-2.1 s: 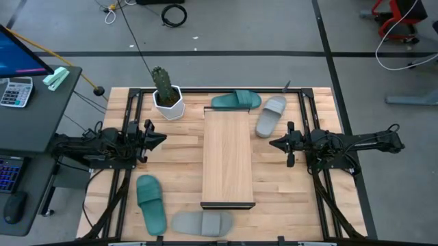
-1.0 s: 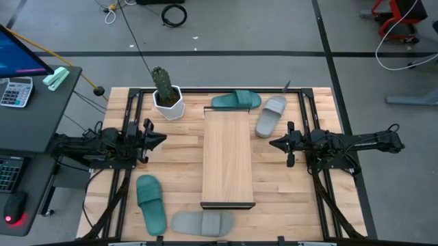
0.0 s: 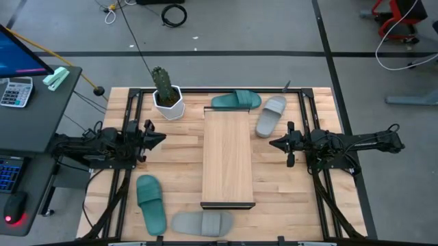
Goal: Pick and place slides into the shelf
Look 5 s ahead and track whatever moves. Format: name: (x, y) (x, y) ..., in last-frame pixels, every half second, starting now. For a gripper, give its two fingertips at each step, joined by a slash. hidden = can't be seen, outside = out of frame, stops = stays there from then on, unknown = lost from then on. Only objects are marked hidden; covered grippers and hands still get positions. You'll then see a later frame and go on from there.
robot's left gripper: (166, 136)/(166, 137) (166, 136)/(166, 136) (166, 134)/(166, 135) (167, 133)/(166, 134) (161, 128)/(159, 129) (169, 129)/(167, 132) (178, 146)/(175, 150) (178, 157)/(177, 160) (177, 158)/(176, 160) (170, 178)/(170, 182) (152, 189)/(155, 195)
robot's right gripper: (269, 143)/(269, 143) (269, 144)/(269, 144) (269, 142)/(269, 142) (271, 138)/(271, 138) (290, 127)/(291, 126) (296, 120)/(296, 120) (296, 131)/(298, 130) (297, 130)/(299, 130) (286, 143)/(288, 142) stops

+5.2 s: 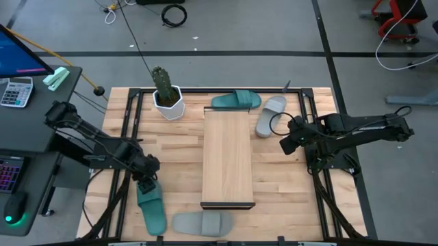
teal slide sandal: (151, 204) (152, 207) (152, 210) (152, 212) (152, 214) (152, 215) (152, 215) (151, 210) (155, 196) (165, 178) (181, 163)
robot's left gripper: (145, 184)/(149, 191) (149, 179)/(153, 188) (149, 186)/(152, 195) (152, 193)/(154, 201) (151, 195)/(152, 198) (151, 196)/(151, 196) (152, 195)/(152, 195) (149, 195)/(149, 195) (149, 188)/(149, 188) (150, 171)/(150, 171) (161, 154)/(161, 155)

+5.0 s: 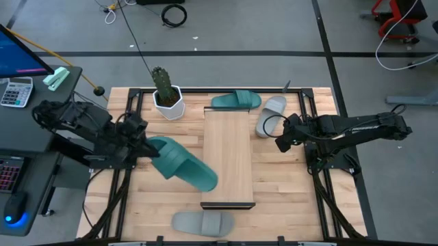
teal slide sandal: (181, 163) (209, 139) (228, 122) (228, 119) (227, 119) (224, 121) (221, 121) (218, 120) (215, 120) stops
robot's left gripper: (161, 154)/(161, 155) (187, 134)/(187, 134) (211, 117)/(211, 117) (218, 114)/(218, 114) (218, 115)/(218, 115) (213, 117)/(213, 117) (209, 116)/(209, 116) (204, 115)/(204, 115) (200, 116)/(200, 116) (197, 116)/(197, 116) (196, 117)/(197, 117)
robot's right gripper: (284, 135)/(287, 133) (287, 135)/(290, 133) (290, 136)/(292, 134) (294, 131)/(296, 129) stops

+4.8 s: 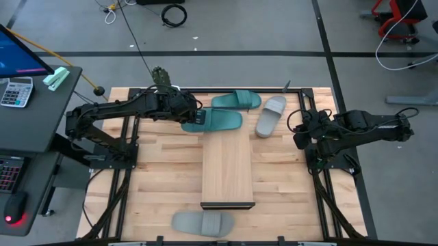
robot's left gripper: (196, 116)/(196, 116) (198, 119)/(200, 119) (198, 118)/(200, 118) (196, 118)/(202, 119) (203, 115)/(210, 116) (193, 136)/(197, 140) (171, 171)/(173, 178) (172, 202)/(173, 208) (177, 197)/(179, 204) stops
robot's right gripper: (293, 130)/(296, 128) (293, 130)/(296, 128) (293, 130)/(296, 127) (293, 130)/(296, 127) (293, 130)/(296, 128) (293, 131)/(295, 129) (291, 131)/(293, 129) (289, 135)/(292, 133) (287, 138)/(290, 136) (287, 132)/(290, 131) (275, 114)/(278, 113)

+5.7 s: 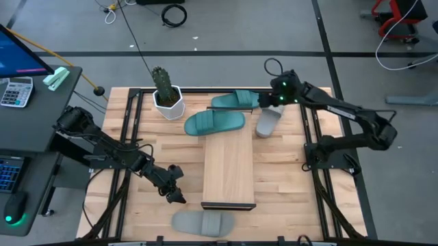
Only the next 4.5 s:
teal slide sandal: (237, 100) (237, 100) (237, 100) (237, 100) (237, 100) (236, 100) (236, 96) (238, 86) (240, 76) (244, 64)
robot's left gripper: (182, 197)/(185, 203) (183, 197)/(187, 202) (184, 196)/(188, 201) (186, 194)/(190, 198) (186, 192)/(191, 197) (187, 191)/(192, 195) (187, 191)/(192, 194) (187, 190)/(192, 194) (188, 189)/(193, 194) (197, 184)/(199, 188)
robot's right gripper: (257, 100)/(259, 100) (250, 90)/(255, 92) (251, 90)/(257, 93) (255, 93)/(262, 93) (256, 100)/(263, 99) (253, 100)/(258, 100) (255, 99)/(256, 99) (257, 84)/(258, 84) (266, 69)/(266, 69) (273, 61)/(274, 61)

